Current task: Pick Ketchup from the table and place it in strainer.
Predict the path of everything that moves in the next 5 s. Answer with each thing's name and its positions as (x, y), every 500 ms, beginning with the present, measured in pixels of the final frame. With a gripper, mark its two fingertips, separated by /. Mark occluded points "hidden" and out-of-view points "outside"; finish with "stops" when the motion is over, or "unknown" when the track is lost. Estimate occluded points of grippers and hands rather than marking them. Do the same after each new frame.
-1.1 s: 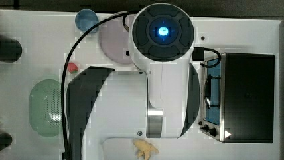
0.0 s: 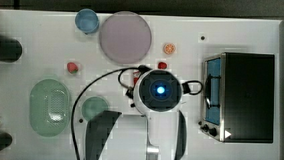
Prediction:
red ketchup bottle: (137, 91) (137, 91) (137, 91) (137, 91) (136, 91) (137, 92) hidden (109, 85) (75, 97) (36, 111) (40, 111)
gripper: (160, 109)/(137, 97) (156, 105)/(133, 104) (154, 94)/(133, 96) (152, 93)/(133, 96) (149, 93)/(134, 95) (149, 93)/(136, 95) (152, 90)/(137, 92) (128, 78)/(109, 83) (74, 99)/(57, 102) (36, 114)/(18, 115) (51, 118)/(32, 119)

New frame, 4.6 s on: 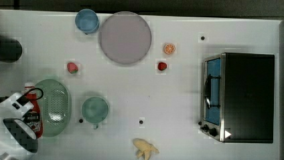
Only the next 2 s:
red ketchup bottle: (32, 112) (43, 110) (53, 109) hidden (53, 110)
gripper: (37, 115)/(20, 116) (56, 118)/(35, 119) (54, 98)/(30, 95) (99, 71)/(74, 59) (173, 79)/(153, 56)

